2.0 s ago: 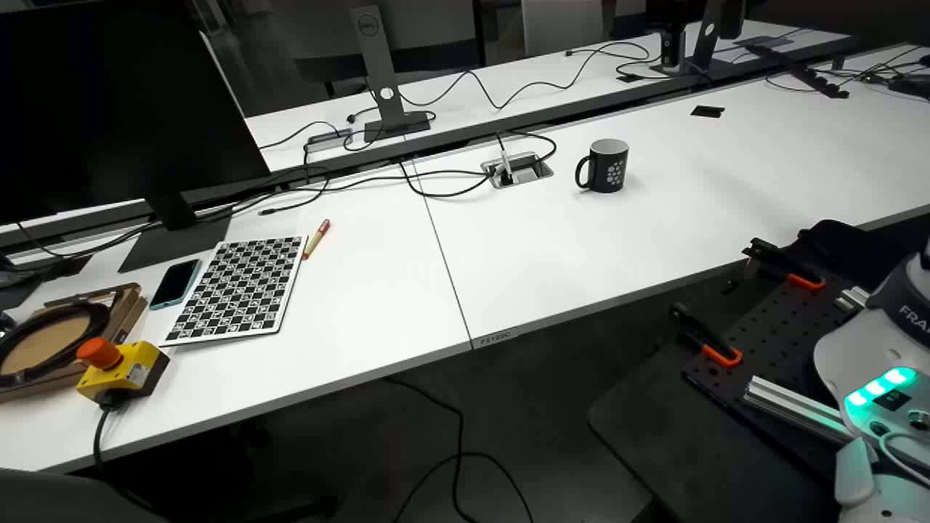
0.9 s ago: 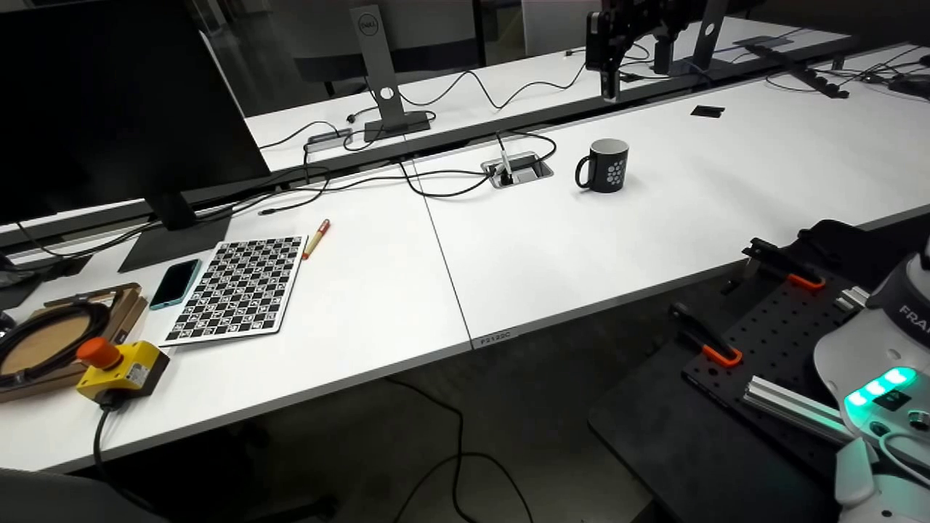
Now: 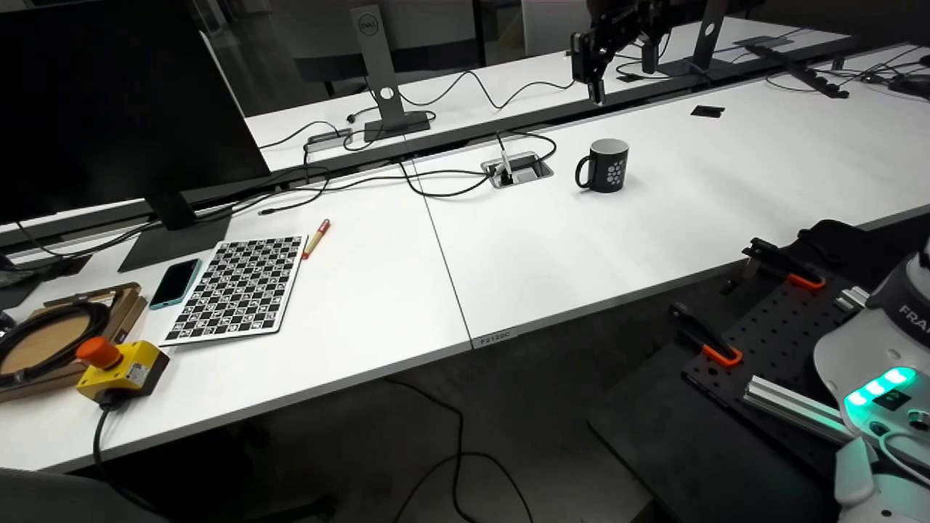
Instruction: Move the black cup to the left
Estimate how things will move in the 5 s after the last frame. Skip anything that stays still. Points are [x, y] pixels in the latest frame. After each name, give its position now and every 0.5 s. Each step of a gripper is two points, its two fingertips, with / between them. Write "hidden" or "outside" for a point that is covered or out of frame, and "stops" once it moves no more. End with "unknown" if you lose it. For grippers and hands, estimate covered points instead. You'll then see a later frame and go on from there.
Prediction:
gripper: [647, 73]/[601, 102] [660, 80]/[613, 108] [661, 97]/[612, 119] [637, 98]/[591, 118] [637, 99]/[591, 119] [617, 120]/[571, 129] [616, 124]/[574, 131] [612, 131]/[572, 138] [618, 138]/[579, 145] [617, 145]/[578, 150] [616, 149]/[578, 154]

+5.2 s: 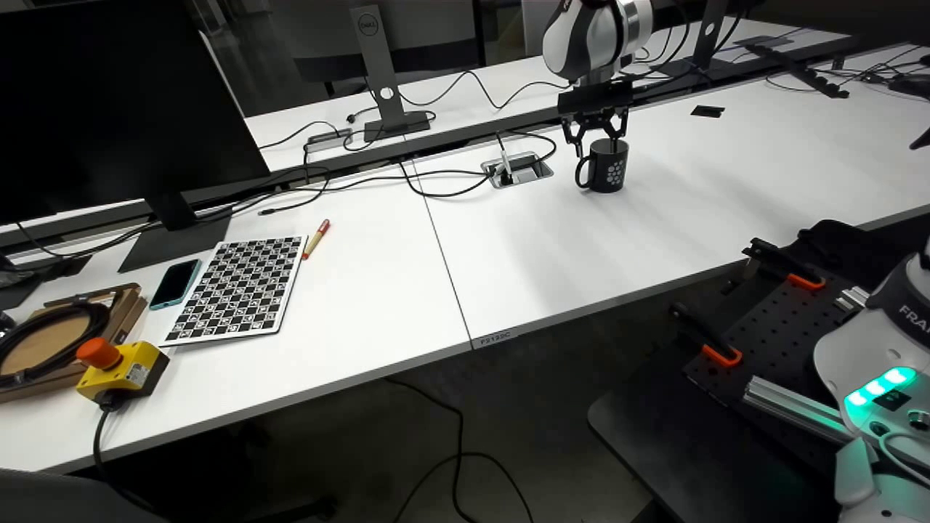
black mug: [604, 166] [609, 165] [610, 163] [610, 163] [601, 170] [593, 177] [594, 180] [591, 183] [573, 192] [550, 201] [540, 206]
gripper: [612, 154]/[583, 157] [599, 159]/[593, 160] [598, 160]/[594, 160] [598, 160]/[594, 160] [587, 165]/[583, 166] [578, 177]/[574, 178] [579, 180]/[575, 181] [579, 182]/[575, 183] [556, 192]/[552, 193] [535, 200]/[532, 201] [520, 209]/[517, 210]

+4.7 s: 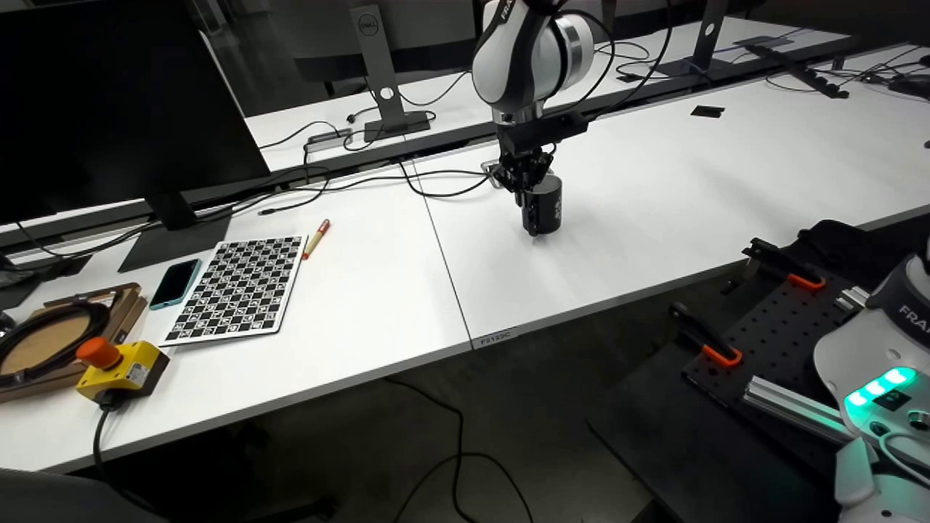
black mug: [542, 205] [538, 207] [535, 208] [512, 217] [498, 222] [486, 226] stops
gripper: [527, 205]/[523, 206] [520, 209]/[516, 210] [520, 209]/[516, 210] [500, 219]/[496, 220] [475, 227]/[472, 229] [472, 229]/[469, 232] [472, 229]/[468, 232] [472, 229]/[468, 232] [472, 229]/[468, 232] [480, 221]/[461, 237] [485, 214]/[454, 237]

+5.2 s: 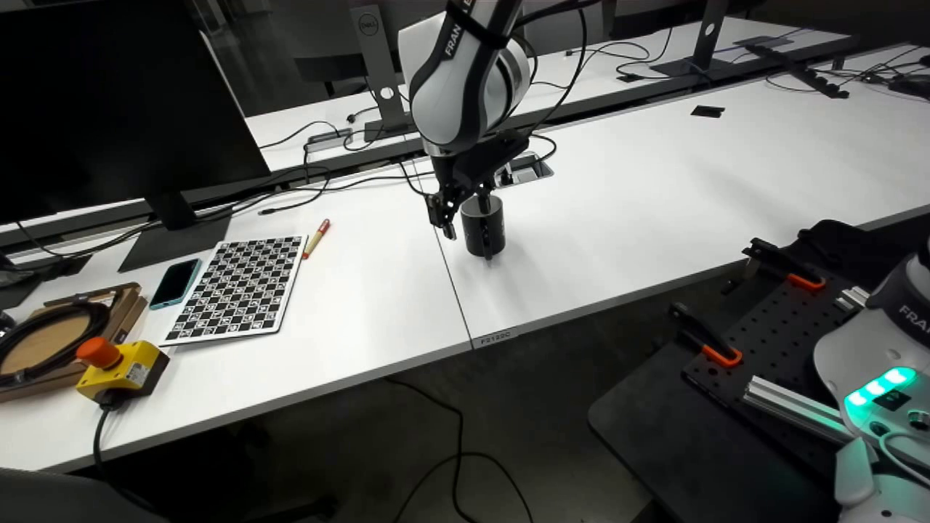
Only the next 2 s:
gripper: [484, 213]/[454, 237] [473, 188]/[441, 211] [479, 158]/[446, 179] [501, 140]/[466, 158] [501, 132]/[466, 150]

